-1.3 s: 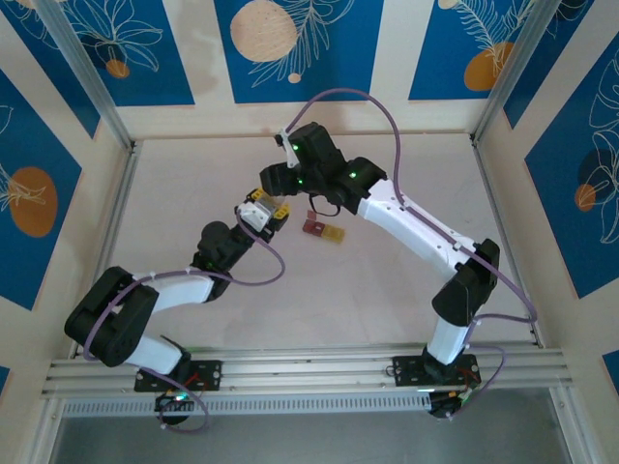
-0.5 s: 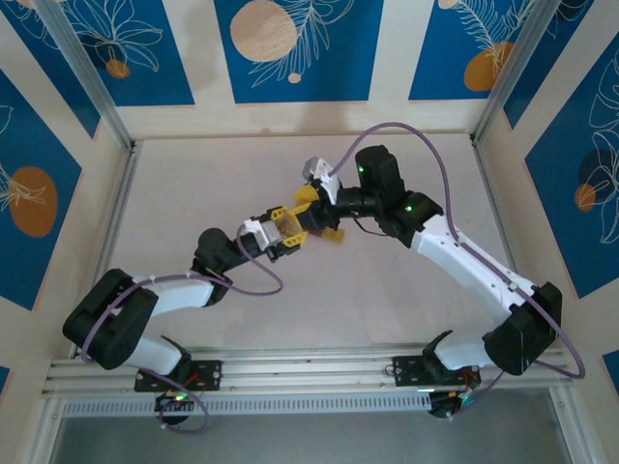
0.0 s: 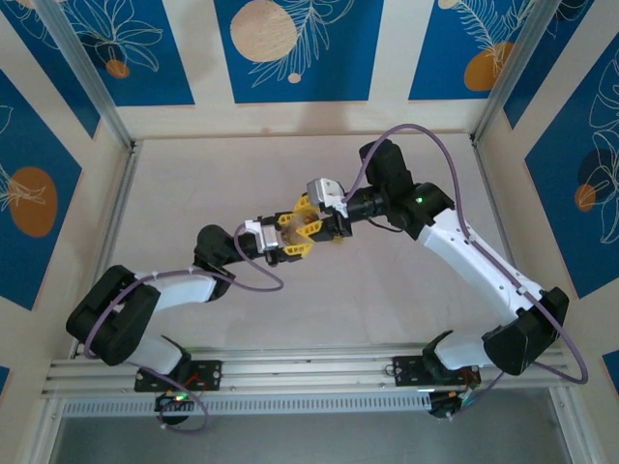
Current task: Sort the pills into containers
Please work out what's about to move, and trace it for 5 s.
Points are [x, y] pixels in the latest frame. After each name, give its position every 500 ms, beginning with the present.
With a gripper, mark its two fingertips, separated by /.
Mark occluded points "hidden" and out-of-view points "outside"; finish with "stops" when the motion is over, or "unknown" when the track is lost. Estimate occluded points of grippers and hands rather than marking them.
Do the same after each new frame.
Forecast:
clear plastic pill bottle: [297, 230] [297, 225] [298, 219] [298, 215] [298, 221] [297, 228] [295, 235] [297, 236] [299, 233] [301, 228] [299, 224]
robot's left gripper: [306, 221]/[310, 241] [306, 221]/[309, 241] [304, 216]/[309, 234] [300, 211]/[307, 228] [291, 222]/[300, 236] [290, 231]/[299, 244] [286, 235]/[295, 247] [281, 237]/[289, 249] [282, 233]/[290, 245] stops
robot's right gripper: [298, 230]/[295, 213] [309, 231]/[304, 214] [315, 209]/[316, 192] [331, 187]/[340, 175] [346, 208]/[357, 200] [351, 207]/[362, 200] [348, 208]/[360, 201] [348, 208]/[359, 201] stops

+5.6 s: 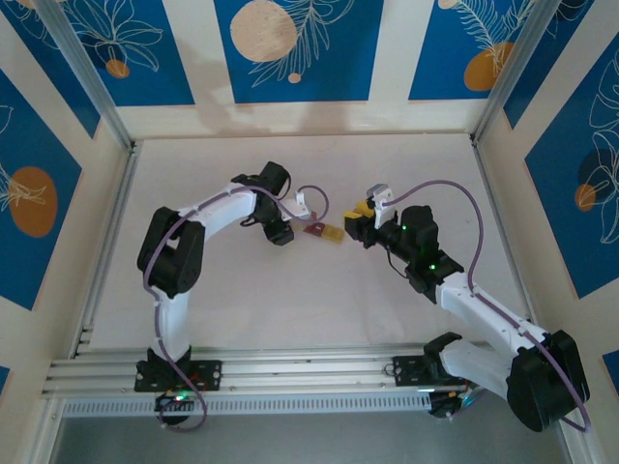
clear plastic pill bottle: [296, 220] [295, 218] [295, 216] [297, 218] [296, 218] [296, 218] [291, 221] [292, 221] [289, 221] [280, 211] [275, 210]
red and yellow pill organizer: [323, 230] [323, 230] [323, 230] [322, 230] [321, 229] [320, 229] [311, 218] stops
robot's left gripper: [281, 226]/[287, 239] [280, 225]/[285, 237] [280, 223]/[284, 236] [283, 223]/[287, 237] [281, 221]/[284, 236] [282, 220]/[285, 234] [274, 222]/[278, 236] [273, 221]/[278, 235] [271, 223]/[277, 236] [269, 216]/[279, 229] [273, 201]/[285, 216]
robot's right gripper: [346, 212]/[356, 205] [346, 212]/[356, 205] [346, 213]/[357, 206] [346, 212]/[357, 205] [346, 212]/[357, 205] [346, 213]/[357, 206] [345, 214]/[356, 207] [344, 215]/[355, 208] [343, 216]/[354, 209] [341, 218]/[351, 211] [322, 215]/[329, 203]

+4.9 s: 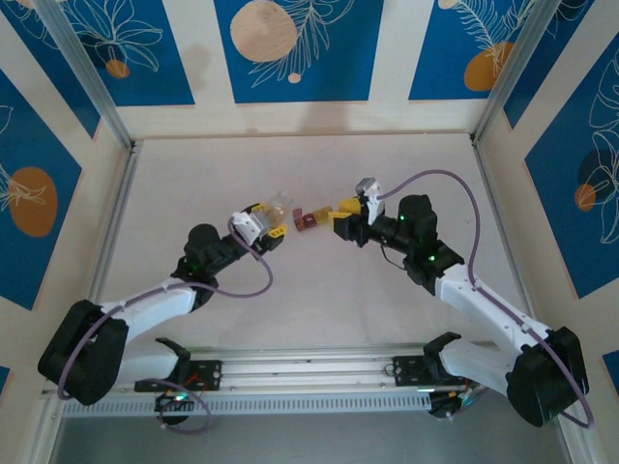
clear plastic pill bottle: [276, 210] [273, 212] [286, 226] [290, 234] [294, 242] [296, 246] [297, 241] [297, 231] [297, 222] stops
robot's left gripper: [273, 208]/[284, 223] [277, 203]/[288, 220] [292, 219]/[300, 238] [303, 232]/[307, 252] [307, 238]/[309, 259] [310, 245]/[309, 266] [315, 251]/[312, 271] [311, 232]/[314, 251] [301, 216]/[310, 232] [298, 210]/[308, 226] [304, 210]/[313, 227]
robot's right gripper: [330, 214]/[338, 205] [311, 218]/[315, 203] [304, 231]/[306, 214] [298, 237]/[298, 220] [294, 241]/[292, 223] [295, 253]/[290, 235] [300, 258]/[295, 241] [292, 235]/[292, 219] [293, 204]/[302, 197] [295, 194]/[306, 194] [291, 194]/[306, 194]

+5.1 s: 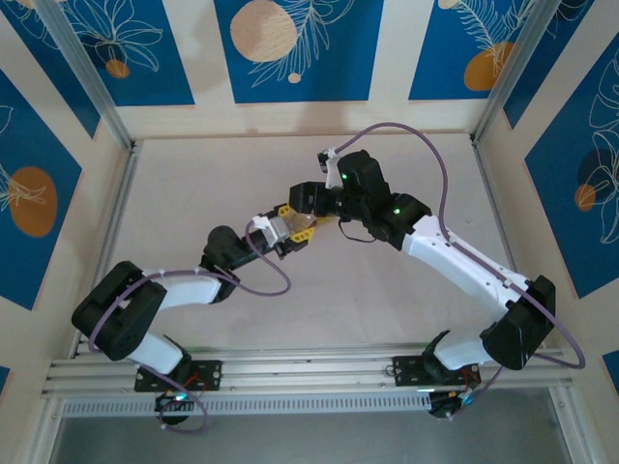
clear plastic pill bottle: [301, 218] [302, 219] [302, 219] [303, 224] [303, 233] [302, 238] [302, 240] [300, 237] [297, 228] [295, 223] [296, 222]
robot's left gripper: [304, 210]/[314, 227] [305, 210]/[314, 228] [306, 211]/[315, 228] [308, 215]/[316, 233] [309, 228]/[313, 248] [310, 235]/[312, 255] [311, 236]/[312, 256] [310, 235]/[311, 255] [305, 224]/[310, 242] [298, 218]/[306, 235] [299, 217]/[307, 234]
robot's right gripper: [291, 194]/[307, 194] [295, 195]/[313, 194] [295, 192]/[315, 190] [314, 188]/[330, 176] [319, 250]/[315, 222] [313, 244]/[306, 217] [313, 246]/[305, 221] [309, 239]/[305, 223] [303, 220]/[308, 210] [299, 203]/[309, 204] [291, 200]/[309, 202]

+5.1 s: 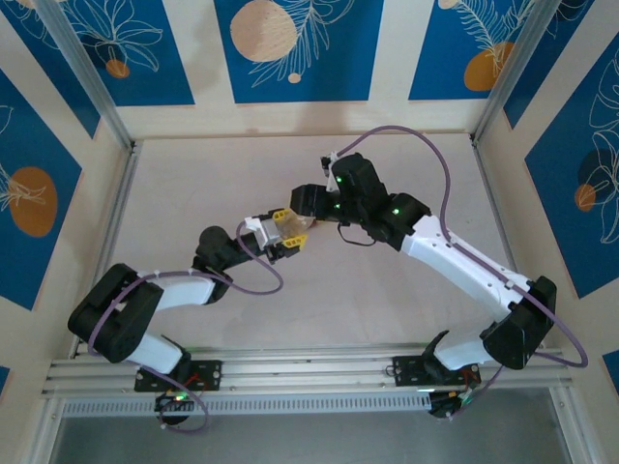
clear plastic pill bottle: [296, 222] [297, 228] [299, 234] [300, 239] [301, 243] [301, 242] [298, 238] [296, 234] stops
robot's left gripper: [299, 216]/[306, 234] [299, 215]/[306, 234] [302, 223]/[308, 243] [306, 234]/[308, 255] [307, 237]/[308, 257] [308, 236]/[309, 257] [308, 233]/[311, 252] [302, 229]/[309, 246] [300, 225]/[308, 243] [301, 218]/[309, 236] [307, 228]/[312, 248]
robot's right gripper: [295, 198]/[313, 200] [315, 186]/[333, 189] [324, 199]/[333, 181] [320, 252]/[313, 224] [315, 252]/[308, 227] [312, 248]/[308, 231] [304, 241]/[304, 226] [296, 228]/[303, 218] [296, 207]/[304, 205] [316, 186]/[329, 180] [313, 240]/[313, 209]

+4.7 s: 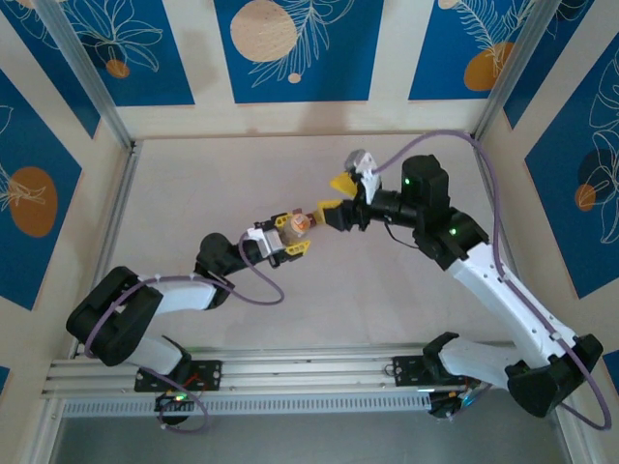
robot's left gripper: [302, 220]/[309, 239] [309, 231]/[312, 252] [311, 233]/[313, 253] [312, 233]/[314, 253] [313, 234]/[315, 254] [309, 228]/[314, 246] [305, 220]/[311, 239] [307, 224]/[312, 242] [308, 227]/[313, 246] [310, 229]/[314, 248] [307, 218]/[316, 255]
robot's right gripper: [318, 203]/[331, 183] [308, 242]/[303, 212] [302, 248]/[295, 223] [299, 242]/[294, 229] [299, 240]/[297, 228] [295, 231]/[297, 219] [305, 243]/[308, 217] [306, 243]/[302, 211] [299, 251]/[292, 224] [299, 246]/[294, 228] [302, 242]/[298, 224]

